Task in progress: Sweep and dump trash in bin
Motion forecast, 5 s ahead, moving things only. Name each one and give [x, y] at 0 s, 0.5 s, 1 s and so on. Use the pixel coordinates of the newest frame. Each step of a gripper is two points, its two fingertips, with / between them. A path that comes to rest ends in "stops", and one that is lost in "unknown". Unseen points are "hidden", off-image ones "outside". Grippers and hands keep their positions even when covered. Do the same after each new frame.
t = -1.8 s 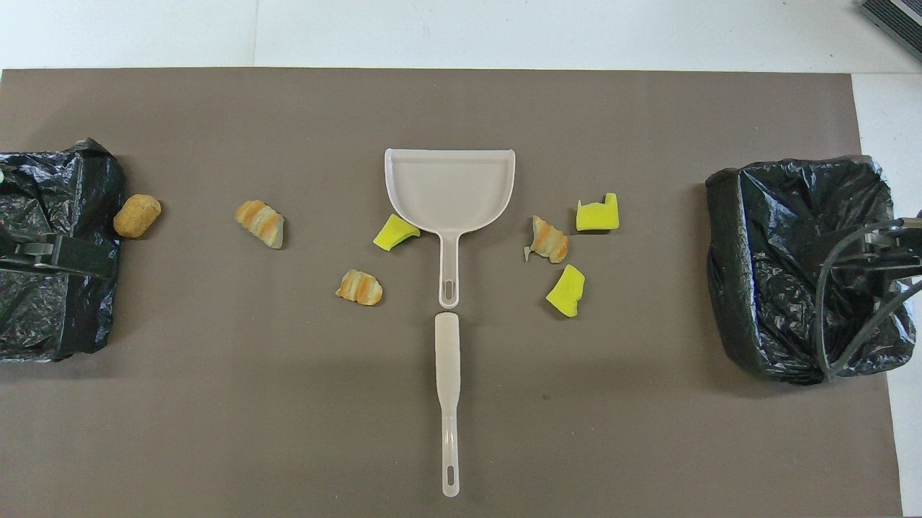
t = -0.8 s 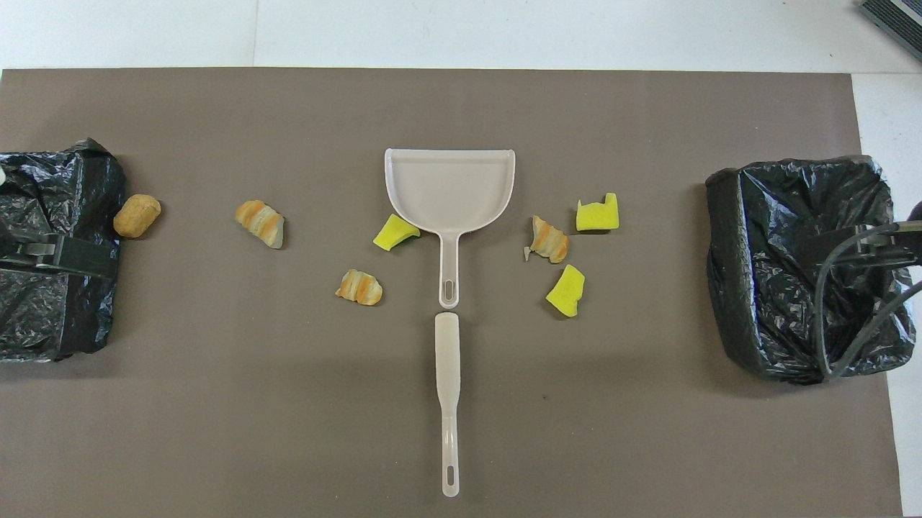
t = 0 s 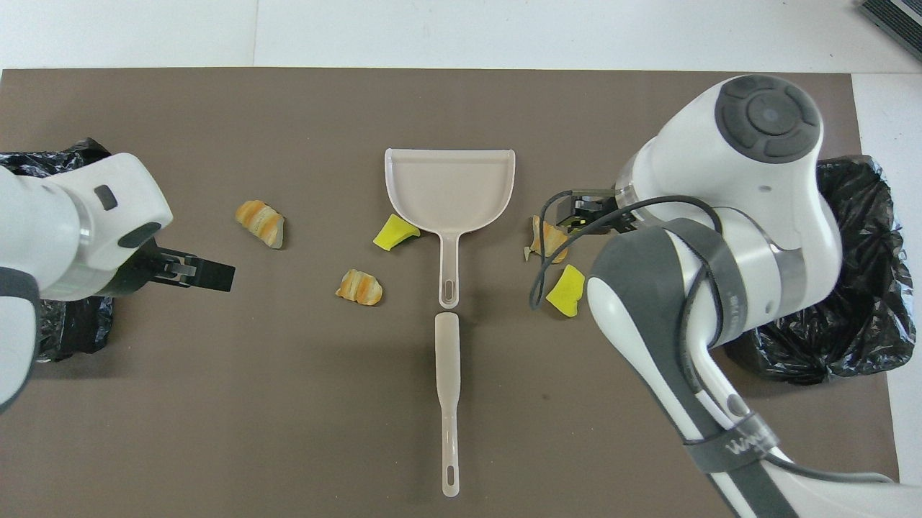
beige dustpan: [449, 201] [449, 201] [449, 201] [449, 201] [451, 201] [463, 192] [501, 170] [532, 170] [534, 208] [517, 254] [498, 270]
beige hand brush: [448, 400] [448, 400] [448, 400] [448, 400] [448, 400] [447, 399] [424, 385] [376, 358] [264, 308] [143, 248] [124, 219]
robot's left gripper: [230, 278]/[161, 264] [335, 329]/[274, 316] [397, 387]/[338, 376] [445, 425]/[389, 413] [470, 438]/[416, 427] [455, 434]/[435, 430] [440, 428]/[425, 427] [356, 368]/[339, 372] [214, 315]/[196, 319] [147, 280]/[129, 281] [116, 247]/[97, 247]
robot's right gripper: [634, 232]/[570, 225] [533, 240]/[475, 234] [495, 255]/[440, 253] [479, 255]/[432, 255] [463, 263]/[442, 264] [477, 255]/[459, 256] [541, 236]/[521, 240] [622, 232]/[608, 245] [642, 227]/[637, 247] [592, 244]/[594, 263] [579, 256]/[580, 274]

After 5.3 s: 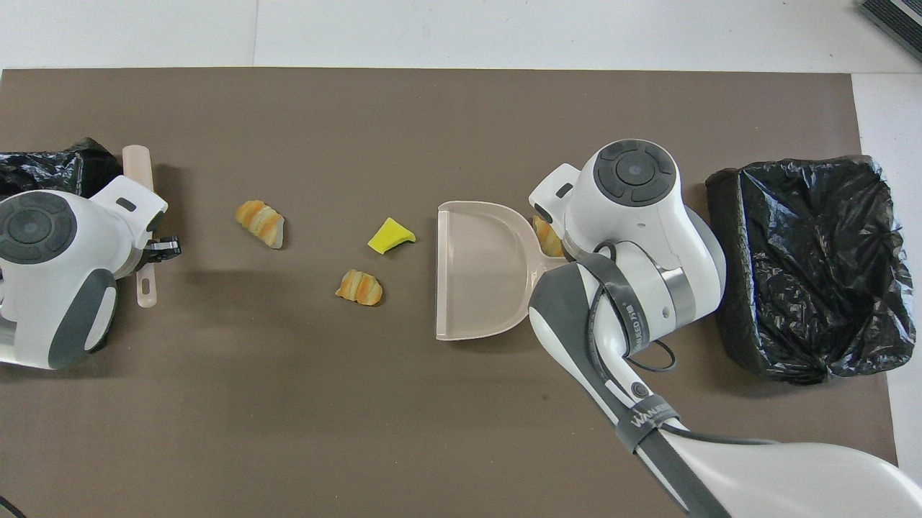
beige dustpan: [496, 270] [500, 266] [502, 264] [490, 274] [479, 276] [461, 279] [455, 281] [454, 281] [452, 283] stops
beige hand brush: [141, 224] [186, 215] [165, 206] [143, 228] [192, 237] [312, 262] [395, 287] [381, 296] [365, 309] [388, 330] [396, 332]
golden brown nugget: hidden hidden hidden [170, 210] [223, 213] [342, 237] [424, 264] [440, 274] [439, 278] [443, 284] [452, 288]
long striped croissant piece: [261, 223] [261, 223] [261, 223] [261, 223] [275, 225] [369, 245] [452, 258] [469, 260] stops
short striped croissant piece: [360, 288] [360, 288] [360, 288] [360, 288] [360, 288] [362, 294] [367, 299] [367, 299] [383, 299] [411, 299] [425, 305]
yellow-green sponge wedge: [390, 236] [390, 236] [390, 236] [390, 236] [390, 236] [427, 260] [456, 298] [453, 317] [454, 319] [457, 323] [460, 324]
robot's left gripper: [154, 254]/[137, 257] [240, 250]/[224, 254] [136, 235]/[118, 238] [156, 264]/[140, 266] [235, 271]/[220, 272] [324, 292]/[309, 291] [415, 329]/[400, 327] [390, 322]/[374, 324] [320, 357]/[304, 362] [388, 359]/[373, 362] [419, 362]/[404, 364]
robot's right gripper: [579, 256]/[579, 274] [588, 253]/[589, 271] [580, 257]/[580, 275] [567, 270]/[566, 288] [552, 279]/[550, 297] [538, 285]/[535, 303] [538, 286]/[535, 304] [536, 283]/[533, 301] [533, 275]/[533, 293] stops

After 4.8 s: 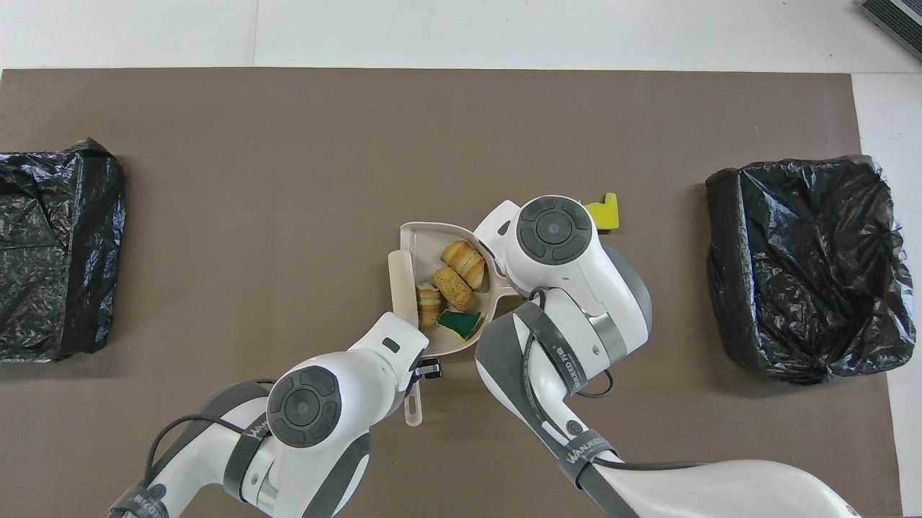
beige dustpan: [452, 289] [452, 289] [461, 280] [532, 243] [655, 225] [808, 243] [896, 269] [913, 274] [913, 273] [913, 265] [919, 254]
beige hand brush: [406, 337] [377, 323] [331, 303] [317, 297] [383, 364] [408, 400] [413, 409] stops
golden brown nugget: [454, 288] [450, 288] [456, 278] [525, 246] [648, 226] [799, 243] [882, 265] [842, 286] [814, 307] stops
long striped croissant piece: [464, 263] [464, 263] [471, 254] [545, 224] [668, 206] [820, 223] [901, 237] [857, 249] [822, 265] stops
short striped croissant piece: [428, 307] [419, 302] [425, 291] [489, 256] [607, 234] [756, 252] [811, 278] [777, 286] [759, 286] stops
yellow-green sponge wedge: [460, 324] [460, 324] [465, 314] [530, 287] [648, 270] [800, 288] [888, 307] [896, 306] [890, 302] [848, 300] [844, 299]
robot's left gripper: [422, 364]/[407, 367] [393, 349]/[379, 353] [350, 329]/[336, 335] [329, 314]/[314, 319] [398, 392]/[383, 395] [424, 433]/[409, 436] [433, 437]/[408, 442] [401, 363]/[348, 385] [327, 265]/[272, 280] [229, 224]/[168, 230] [181, 227]/[114, 229]
robot's right gripper: [533, 276]/[534, 294] [533, 276]/[534, 294] [541, 270]/[541, 288] [615, 248]/[613, 267] [750, 230]/[747, 251] outside outside outside outside outside outside

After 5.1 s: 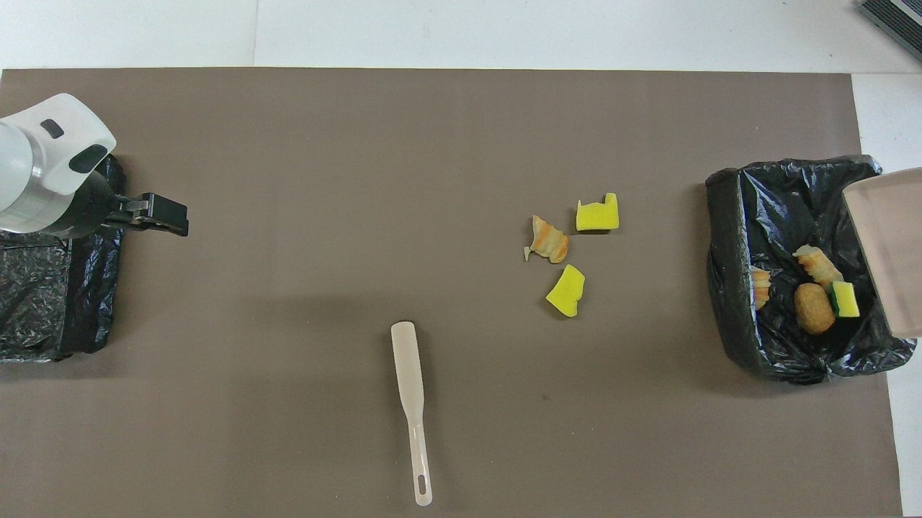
beige dustpan: [919, 253] [733, 202] [590, 195] [467, 199] [405, 207] [395, 210] stops
beige hand brush: [413, 410] [413, 410] [413, 410] [413, 410] [413, 410] [413, 410] [413, 410] [413, 410] [413, 410] [413, 410] [425, 392]
robot's left gripper: [181, 227]/[114, 229] [153, 225]/[86, 231] [143, 225]/[76, 232] [150, 225]/[82, 231] [145, 220]/[74, 224] [147, 230]/[72, 231] [147, 235]/[69, 235] [147, 236]/[69, 236] [102, 241]/[20, 244] stops
robot's right gripper: outside [848, 244]/[829, 262] [618, 261]/[596, 265] [467, 253]/[448, 253] [418, 269]/[399, 269] [417, 267]/[383, 268] [449, 300]/[388, 303] [463, 401]/[404, 407] [455, 440]/[401, 450] [448, 450]/[417, 456] [444, 431]/[428, 433]

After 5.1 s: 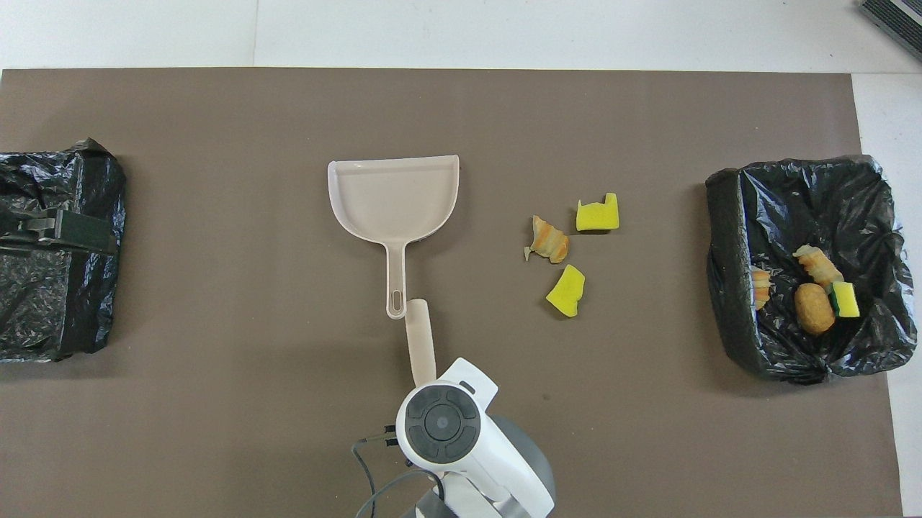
beige dustpan: [395, 210] [395, 210] [395, 210] [395, 210] [395, 210] [395, 210] [393, 208] [379, 197] [338, 186] [344, 221] [364, 244]
beige hand brush: [426, 390] [447, 365] [584, 269] [635, 238] [623, 248] [616, 266] [626, 285] [592, 304] [575, 305] [594, 309] [582, 313]
torn croissant piece: [547, 240] [547, 240] [547, 240] [547, 240] [540, 245] [527, 251] [518, 252] [512, 254] [493, 256] stops
notched yellow sponge piece: [598, 214] [598, 214] [598, 214] [594, 218] [581, 232] [567, 244] [562, 242] [551, 245] [532, 248] stops
angular yellow sponge piece: [566, 291] [566, 291] [566, 291] [566, 291] [566, 291] [566, 291] [566, 291] [560, 293] [543, 299] stops
robot's left gripper: [108, 244]/[26, 246] [116, 249]/[35, 250] [113, 249]/[32, 251] [198, 245]/[125, 239] [370, 255]/[312, 250] [417, 270]/[364, 268] [407, 286]/[388, 286] [381, 272]/[363, 271] [290, 256]/[273, 249] [259, 268]/[250, 252] [282, 280]/[278, 261]
robot's right gripper: [445, 426]/[430, 428] [510, 382]/[493, 381] [615, 303]/[598, 305] [681, 258]/[665, 263] [632, 292]/[618, 297] [644, 296]/[628, 299] [652, 327]/[636, 329] [610, 343]/[595, 344] [601, 341]/[586, 341] [617, 348]/[601, 347] [584, 358]/[568, 356]

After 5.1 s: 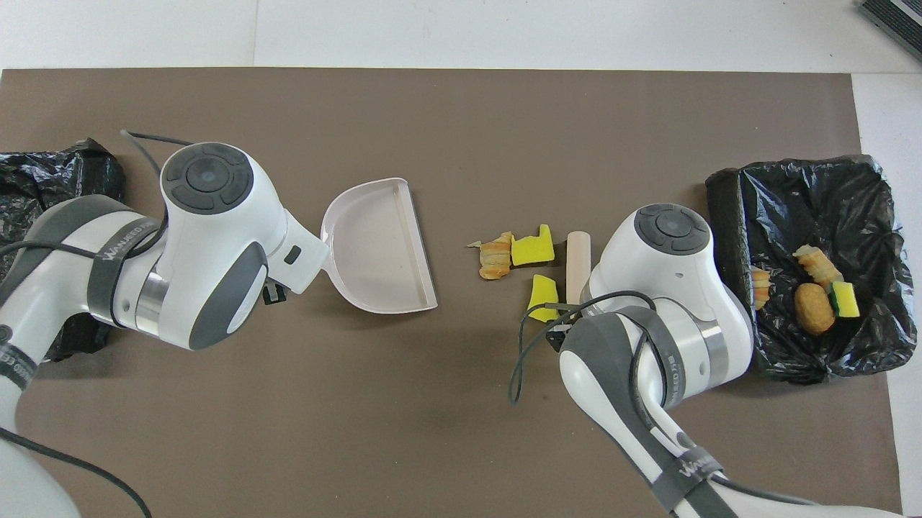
beige dustpan: [370, 249] [396, 273] [404, 278] [399, 273] [345, 245] [224, 229] [91, 239] [6, 258] [3, 260] hidden hidden
beige hand brush: [576, 314] [511, 317] [463, 318] [481, 317] [492, 336] [459, 370] [437, 392] [444, 393] stops
torn croissant piece: [493, 256] [454, 260] [415, 266] [391, 262] [335, 234] [220, 216] [89, 225] [1, 242] hidden [4, 235] [0, 235]
notched yellow sponge piece: [533, 248] [486, 246] [439, 245] [417, 240] [366, 211] [253, 193] [121, 202] [23, 220] [17, 219] [40, 216] [40, 217]
angular yellow sponge piece: [543, 299] [491, 308] [437, 311] [416, 300] [365, 271] [248, 258] [114, 270] [18, 289] [4, 294] stops
robot's left gripper: [292, 287]/[289, 268] [310, 293]/[308, 274] [319, 297]/[318, 279] [317, 294]/[316, 276] [257, 267]/[256, 249] [127, 239]/[127, 218] outside outside outside outside outside
robot's right gripper: [571, 359]/[555, 357] [510, 366]/[495, 364] [454, 365]/[439, 363] [494, 364]/[477, 363] [531, 379]/[514, 380] [468, 412]/[452, 411] [450, 439]/[434, 438] [460, 437]/[443, 438] [478, 426]/[431, 429] [511, 369]/[454, 369] [599, 309]/[534, 303]

